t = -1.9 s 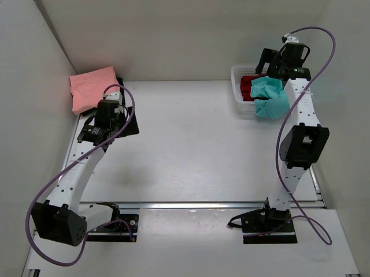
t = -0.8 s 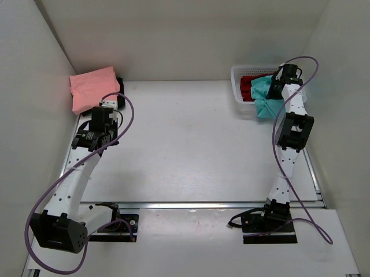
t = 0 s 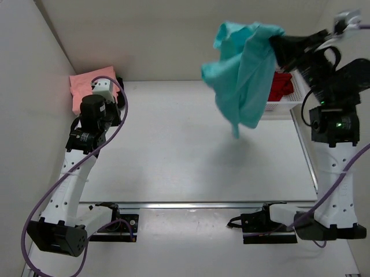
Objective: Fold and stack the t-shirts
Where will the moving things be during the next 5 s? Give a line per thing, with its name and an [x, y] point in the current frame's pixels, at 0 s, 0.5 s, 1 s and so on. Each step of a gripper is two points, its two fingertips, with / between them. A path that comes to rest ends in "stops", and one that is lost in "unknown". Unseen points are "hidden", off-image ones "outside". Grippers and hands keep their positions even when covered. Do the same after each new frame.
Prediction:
teal t-shirt: [244, 72] [198, 148] [197, 149] [198, 149] [199, 150] [205, 140] [207, 126] [201, 122] [191, 137] [186, 147] [186, 147]
robot's left gripper: [120, 111]/[120, 111] [134, 124]/[137, 123] [156, 147]/[163, 146] [164, 150]/[175, 148] [175, 152]/[175, 152] [164, 142]/[164, 142] [161, 117]/[161, 117] [148, 115]/[148, 115] [131, 145]/[131, 145] [135, 153]/[135, 153] [134, 152]/[134, 152]
robot's right gripper: [266, 36]/[268, 35] [202, 122]/[209, 123] [196, 128]/[205, 126] [208, 122]/[218, 122] [208, 127]/[209, 127] [229, 96]/[231, 96] [320, 50]/[323, 50] [250, 24]/[252, 24] [197, 90]/[206, 88] [234, 132]/[244, 131] [231, 161]/[244, 160]

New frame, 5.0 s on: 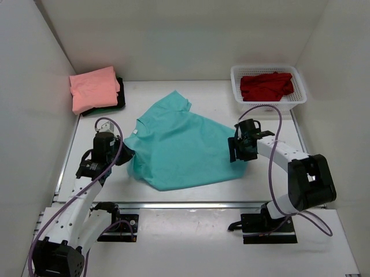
teal t-shirt: [186, 147] [183, 145] [180, 143] [176, 141] [176, 141] [174, 140] [180, 140] [182, 143] [179, 144] [174, 104] [168, 104]
robot's left gripper: [134, 152]/[134, 152] [132, 152]/[132, 152] [127, 140]/[127, 140] [128, 145]/[128, 145] [130, 146]/[130, 146] [128, 146]/[128, 146] [127, 145]/[127, 145] [127, 145]/[127, 145] [129, 147]/[129, 147] [112, 84]/[112, 84] [104, 41]/[104, 41]
robot's right gripper: [231, 161]/[244, 160] [239, 157]/[240, 157] [251, 110]/[253, 110] [221, 142]/[226, 142] [222, 157]/[229, 157] [233, 132]/[234, 132] [238, 132]/[241, 132] [223, 157]/[231, 157] [206, 184]/[215, 181] [229, 100]/[231, 100] [245, 62]/[247, 62]

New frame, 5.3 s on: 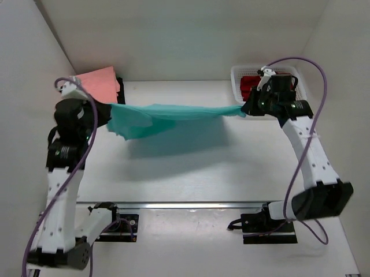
teal t-shirt: [165, 118] [175, 140] [174, 116] [175, 82] [179, 134] [180, 152] [175, 118] [172, 87] [174, 117] [175, 140] [175, 142]
robot's left gripper: [110, 105]/[110, 105] [106, 90]/[106, 90] [124, 51]/[124, 51] [118, 86]/[118, 86] [139, 161]/[139, 161] [147, 175]/[147, 175] [136, 134]/[136, 134] [104, 59]/[104, 59] [131, 149]/[131, 149] [135, 169]/[135, 169] [130, 173]/[130, 173]
robot's right gripper: [242, 109]/[243, 109] [250, 87]/[252, 87] [235, 62]/[236, 62] [246, 80]/[247, 80] [237, 154]/[238, 155] [240, 164]/[241, 164] [236, 121]/[237, 121] [252, 54]/[253, 54] [237, 140]/[238, 141] [239, 158]/[240, 158] [240, 160]/[242, 160]

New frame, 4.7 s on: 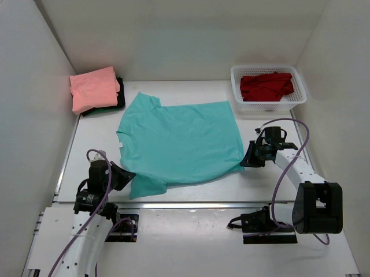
teal t-shirt: [176, 145] [174, 140] [174, 136] stops
robot's left gripper: [134, 174]/[134, 174] [129, 170]/[129, 170] [128, 158]/[128, 158] [120, 153]/[131, 142] [124, 157]/[137, 147] [132, 174]/[141, 168] [128, 185]/[140, 178] [135, 182]/[135, 182] [134, 179]/[134, 179] [126, 181]/[135, 175] [126, 180]/[134, 176]
robot's right gripper: [241, 164]/[242, 165] [240, 154]/[241, 154] [238, 142]/[239, 142] [235, 130]/[242, 133] [232, 139]/[237, 141] [232, 142]/[238, 145] [231, 142]/[237, 144] [231, 147]/[234, 148] [231, 146]/[232, 146] [233, 154]/[234, 155] [232, 153]/[233, 154]

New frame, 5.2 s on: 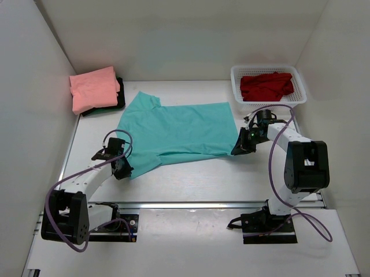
robot's left gripper: [129, 175]/[129, 175] [130, 173]/[130, 173] [127, 180]/[127, 180] [121, 167]/[121, 167] [124, 156]/[124, 156] [125, 150]/[125, 150] [123, 148]/[123, 148] [122, 148]/[122, 148] [121, 160]/[121, 160] [123, 164]/[123, 164] [125, 150]/[125, 150]
robot's right gripper: [232, 153]/[233, 154] [233, 162]/[234, 162] [240, 164]/[241, 165] [241, 153]/[242, 154] [237, 147]/[238, 147] [234, 143]/[235, 143] [236, 143]/[237, 144] [238, 154]/[238, 156] [246, 161]/[246, 162] [245, 156]/[245, 157] [240, 137]/[240, 138]

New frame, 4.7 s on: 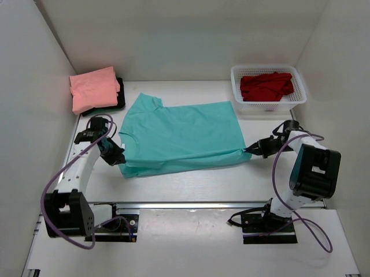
teal t-shirt: [179, 137] [179, 135] [179, 135] [179, 135] [179, 150] [177, 156] stops
robot's left gripper: [124, 161]/[124, 161] [125, 148]/[127, 146] [126, 136]/[127, 135] [144, 149]/[144, 149] [136, 168]/[136, 168] [131, 146]/[133, 145] [128, 118]/[138, 115] [127, 123]/[137, 120] [140, 121]/[140, 121] [137, 120]/[137, 120] [138, 118]/[138, 118]
robot's right gripper: [244, 150]/[244, 151] [237, 133]/[238, 136] [232, 118]/[244, 133] [227, 139]/[228, 139] [231, 170]/[232, 170] [235, 154]/[239, 156] [229, 122]/[230, 122] [235, 120]/[240, 120] [231, 120]/[237, 122] [233, 122]/[234, 122] [233, 123]/[240, 125]

